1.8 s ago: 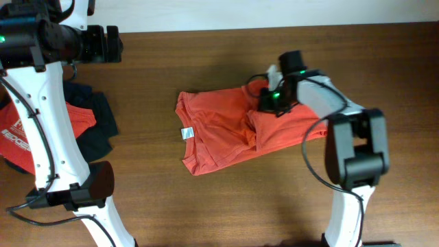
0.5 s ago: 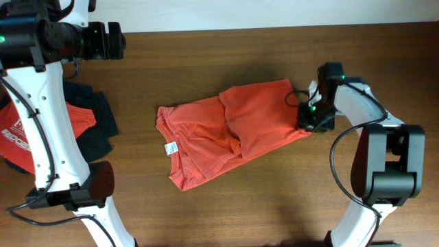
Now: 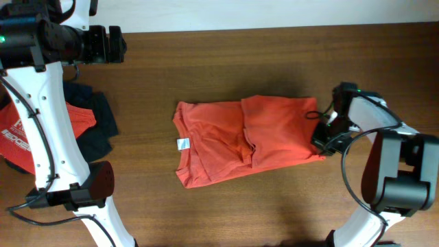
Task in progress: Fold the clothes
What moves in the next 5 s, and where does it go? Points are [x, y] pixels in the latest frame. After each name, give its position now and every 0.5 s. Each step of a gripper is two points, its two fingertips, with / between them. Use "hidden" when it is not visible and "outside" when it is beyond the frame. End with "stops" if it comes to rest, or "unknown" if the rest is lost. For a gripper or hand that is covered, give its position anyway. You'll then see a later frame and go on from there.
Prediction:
orange-red T-shirt: [246, 138] [254, 139] [262, 141] [269, 142] [271, 142] [252, 142] [223, 142] [229, 142] [241, 143] [254, 143] [260, 144]
robot's left gripper: [91, 48]/[133, 47] [119, 91]/[151, 84] [176, 140]/[201, 138] [196, 158]/[222, 151] [210, 156]/[226, 150] [209, 157]/[209, 157] [160, 140]/[160, 140] [212, 122]/[212, 122] [258, 156]/[258, 156] [271, 148]/[271, 148] [279, 146]/[280, 146]
robot's right gripper: [318, 155]/[318, 155] [323, 144]/[338, 161] [332, 136]/[348, 154] stops

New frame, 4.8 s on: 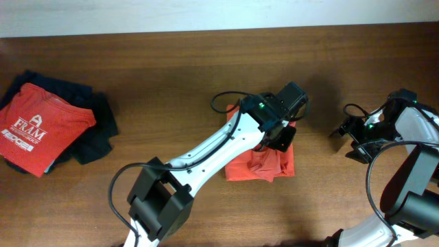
robot's left gripper: [278, 142]/[278, 142] [273, 139]/[293, 147] [220, 102]/[238, 106] [224, 130]/[237, 135] [225, 129]/[238, 134] [225, 129]/[238, 134] [222, 127]/[236, 131] [218, 123]/[231, 127] stops
robot's right gripper: [330, 137]/[346, 155] [330, 137]/[346, 155] [311, 128]/[325, 143] [284, 112]/[298, 123] [277, 114]/[286, 122] [269, 99]/[278, 106] [278, 126]/[292, 133] [257, 155]/[272, 157] [260, 159]/[262, 159] [292, 161]/[294, 161] [257, 161]/[258, 161]

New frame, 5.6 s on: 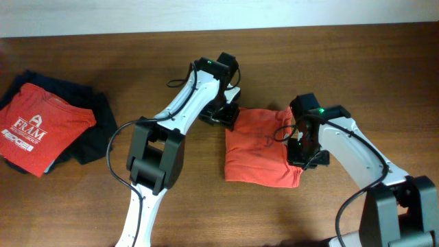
orange-red T-shirt: [261, 147] [262, 147] [262, 147] [262, 147] [260, 145] [249, 137] [250, 137] [254, 139] stops
robot's left gripper: [215, 124]/[232, 129] [206, 94]/[230, 101] [207, 97]/[230, 106] [220, 100]/[235, 109] [229, 115]/[229, 115] [202, 128]/[203, 128] [213, 135]/[213, 135] [213, 135]/[213, 135] [212, 134]/[212, 134] [208, 132]/[208, 132] [186, 126]/[192, 127]
robot's right gripper: [299, 165]/[301, 165] [269, 137]/[277, 137] [307, 147]/[312, 148] [282, 146]/[289, 147] [281, 155]/[289, 158] [262, 167]/[275, 169] [246, 172]/[258, 175] [252, 182]/[266, 186] [256, 183]/[256, 183] [263, 187]/[264, 187] [271, 182]/[287, 189]

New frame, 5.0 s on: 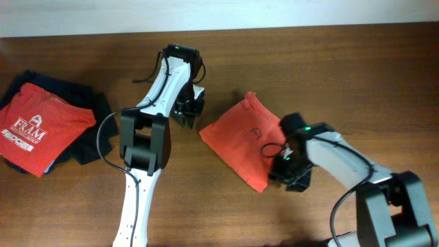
orange-red T-shirt: [252, 141] [252, 141] [252, 141] [252, 141] [252, 141] [252, 141] [254, 142] [254, 142] [258, 142] [272, 143] [272, 143]
robot's left gripper: [186, 126]/[192, 127] [208, 100]/[217, 103] [232, 111]/[238, 115] [230, 114]/[233, 117] [236, 99]/[240, 102] [240, 120]/[243, 122] [204, 109]/[207, 111] [230, 85]/[235, 88] [242, 110]/[247, 114] [210, 92]/[216, 94] [243, 117]/[247, 119]
robot's right gripper: [271, 182]/[287, 189] [280, 161]/[292, 169] [281, 160]/[291, 168] [293, 164]/[294, 164] [273, 132]/[274, 132] [271, 153]/[271, 153] [306, 157]/[306, 157] [295, 131]/[295, 131] [280, 138]/[280, 138] [303, 139]/[305, 141] [275, 149]/[277, 150]

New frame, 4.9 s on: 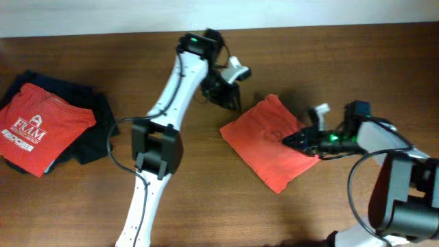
orange-red T-shirt: [272, 143] [270, 143] [249, 137] [248, 138] [246, 138] [237, 141] stops
robot's left gripper: [236, 108]/[240, 110] [240, 137]/[243, 138] [213, 129]/[216, 130] [229, 104]/[234, 106] [223, 117]/[223, 117] [196, 133]/[198, 134] [209, 115]/[215, 116] [210, 146]/[213, 147] [172, 116]/[178, 116] [147, 116]/[154, 116] [186, 164]/[204, 154]
robot's right gripper: [284, 141]/[285, 142] [283, 169]/[285, 169] [308, 174]/[309, 174] [271, 132]/[273, 133] [290, 143]/[294, 145] [281, 137]/[286, 139] [248, 155]/[253, 155] [278, 169]/[284, 169] [275, 155]/[284, 155] [270, 120]/[289, 118] [266, 116]/[287, 116]

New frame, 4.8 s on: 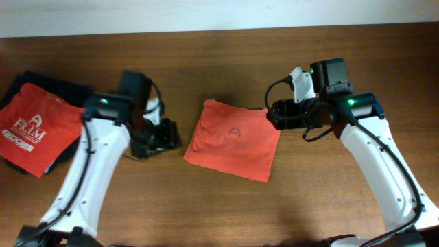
orange-red T-shirt: [234, 141] [234, 141] [234, 141] [232, 138] [230, 135] [229, 132] [230, 132] [234, 131] [240, 122] [226, 128] [226, 128]
robot's left gripper: [162, 150]/[183, 143] [190, 176]/[208, 156] [204, 176]/[218, 153] [215, 159]/[223, 146] [184, 140]/[195, 129] [165, 130]/[179, 118] [191, 152]/[210, 133] [214, 154]/[231, 134] [222, 151]/[233, 139] [194, 154]/[203, 143] [189, 148]/[201, 135]
robot's right gripper: [268, 115]/[289, 114] [265, 118]/[285, 119] [264, 118]/[285, 119] [264, 118]/[284, 119] [258, 113]/[274, 112] [243, 129]/[243, 129] [241, 129]/[242, 129] [241, 129]/[242, 129] [241, 130]/[243, 130] [232, 113]/[233, 113] [228, 122]/[230, 122]

